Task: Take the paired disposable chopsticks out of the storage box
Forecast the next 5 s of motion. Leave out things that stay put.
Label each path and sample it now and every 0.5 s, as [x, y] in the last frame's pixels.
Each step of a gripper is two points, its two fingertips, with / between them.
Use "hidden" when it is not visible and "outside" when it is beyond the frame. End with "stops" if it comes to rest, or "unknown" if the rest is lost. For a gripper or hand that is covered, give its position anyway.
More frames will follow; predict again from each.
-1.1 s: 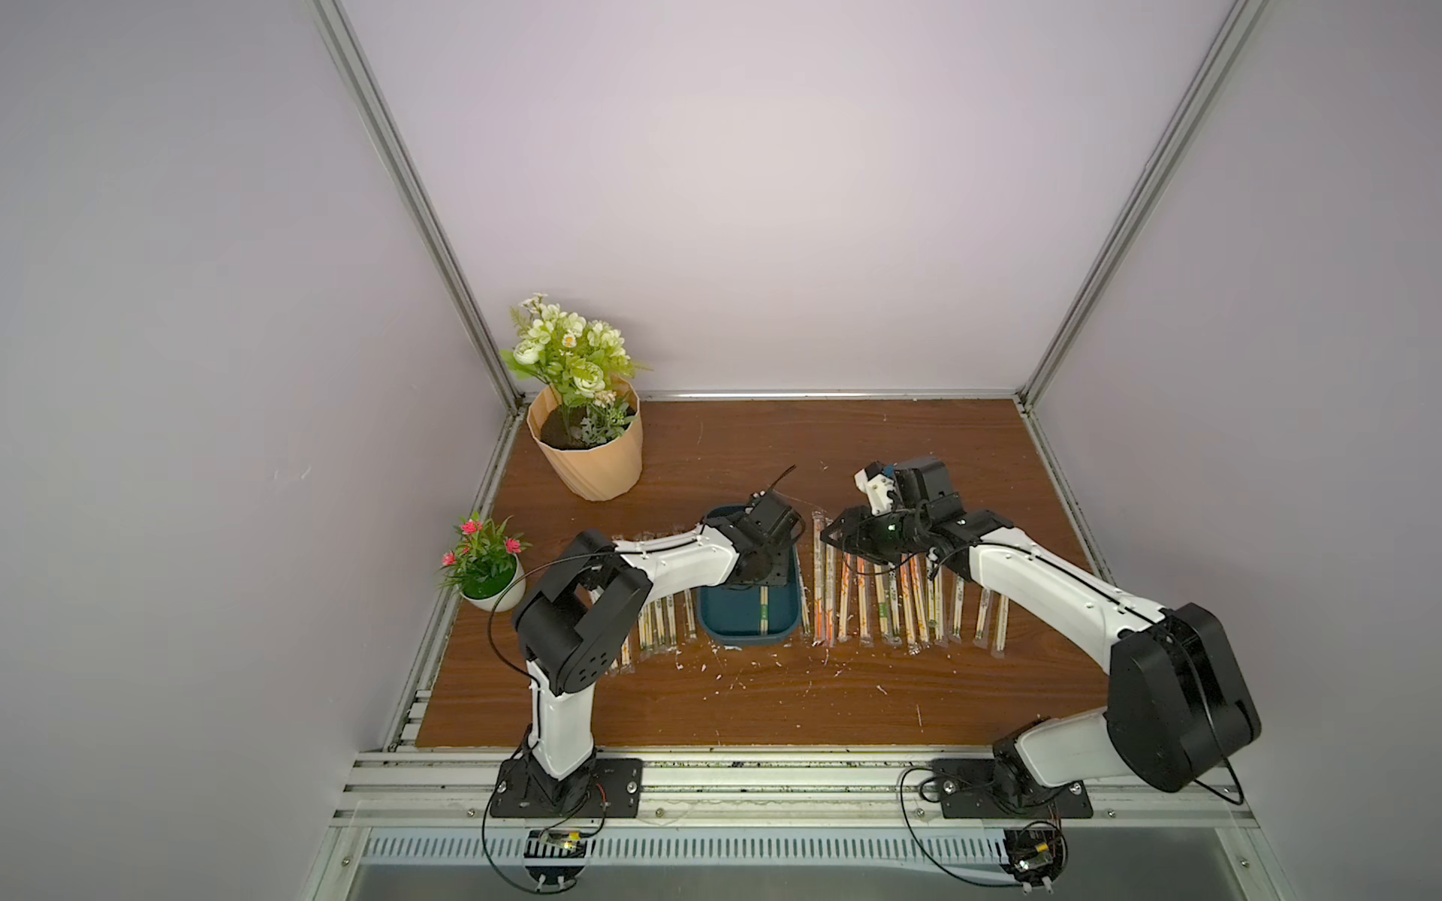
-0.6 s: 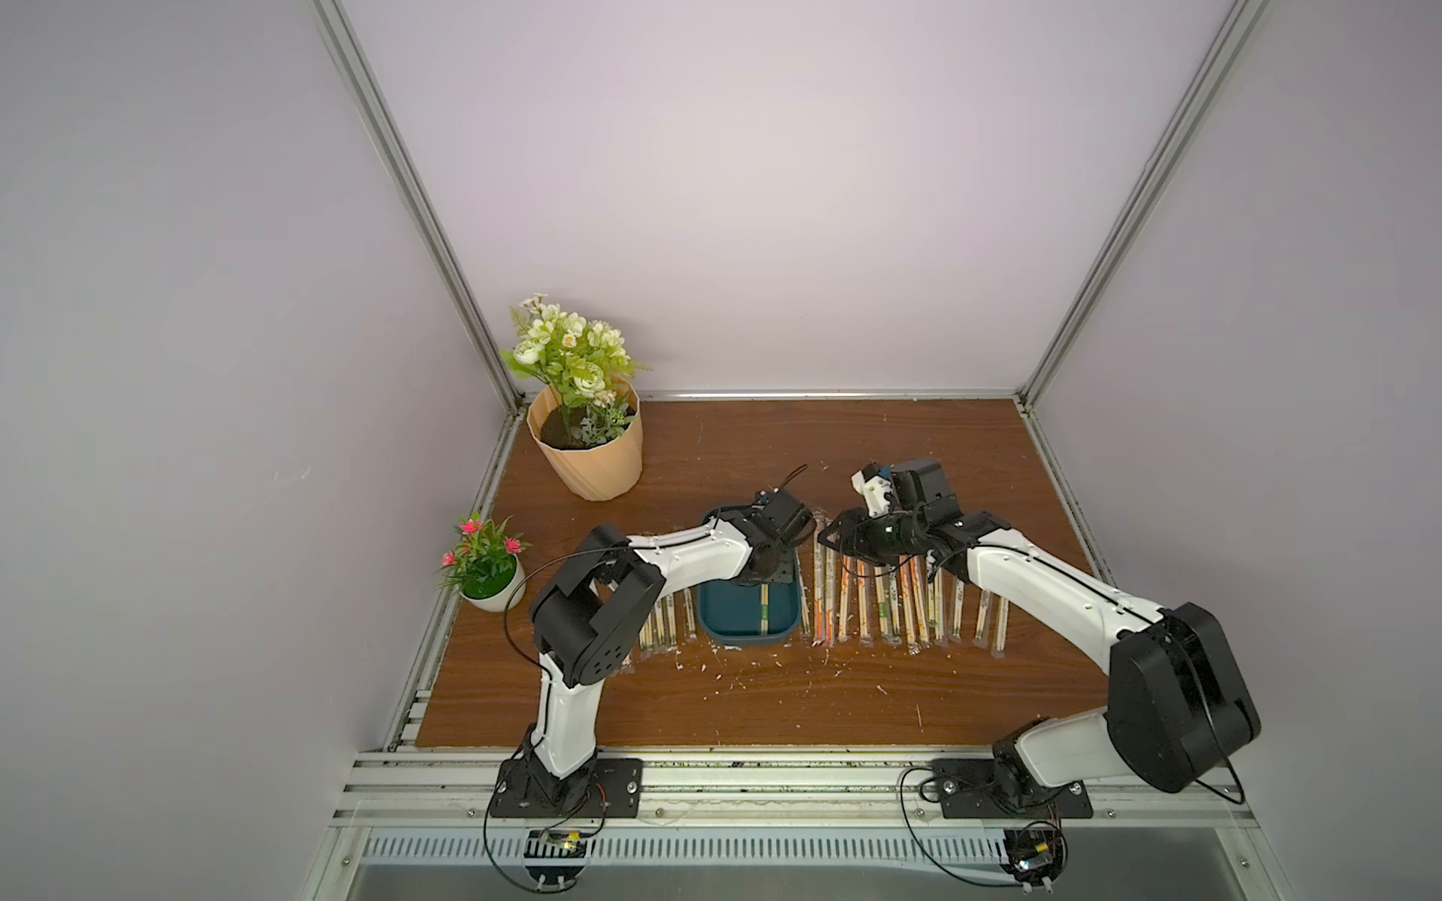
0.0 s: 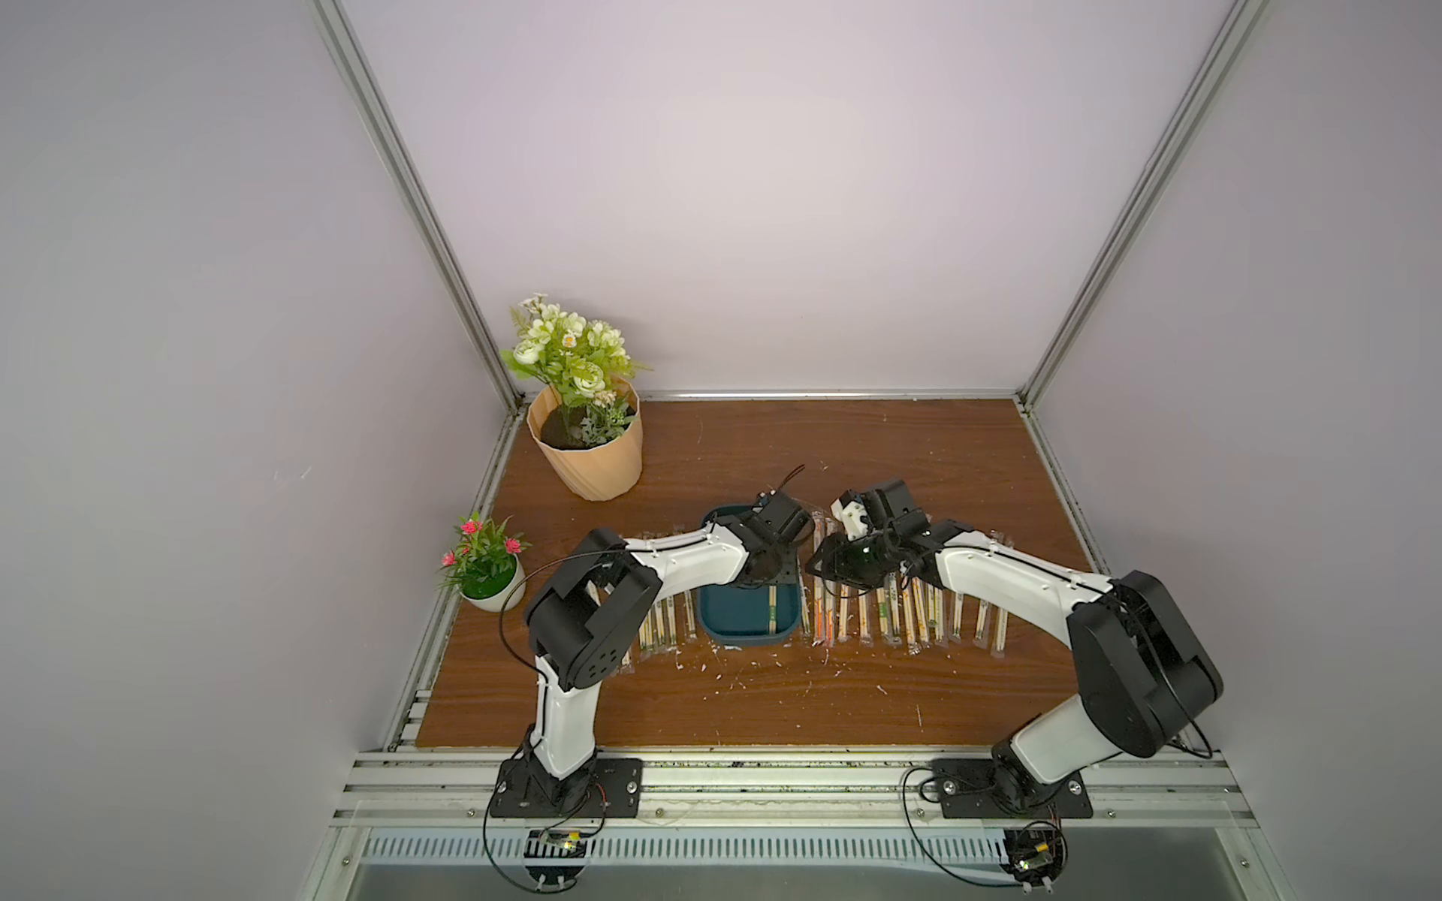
wrapped pair of disposable chopsticks: [773, 579] [780, 579] [762, 574] [686, 563] [623, 599] stops
robot's left gripper: [776, 573]/[787, 572] [789, 576]/[792, 575] [767, 564]/[770, 563] [677, 521]/[680, 520] [620, 567]/[622, 566] [595, 579]/[624, 572] [578, 549]/[633, 531] [541, 548]/[600, 530] [547, 542]/[601, 529] [553, 526]/[607, 515] [553, 525]/[608, 514]
robot's right gripper: [804, 566]/[820, 571] [791, 576]/[808, 580] [790, 575]/[807, 579] [802, 544]/[820, 548] [863, 503]/[882, 510] [893, 500]/[915, 510] [926, 490]/[977, 512] [999, 528]/[1055, 561] [995, 543]/[1052, 568] [956, 525]/[1013, 533] [934, 522]/[987, 524]

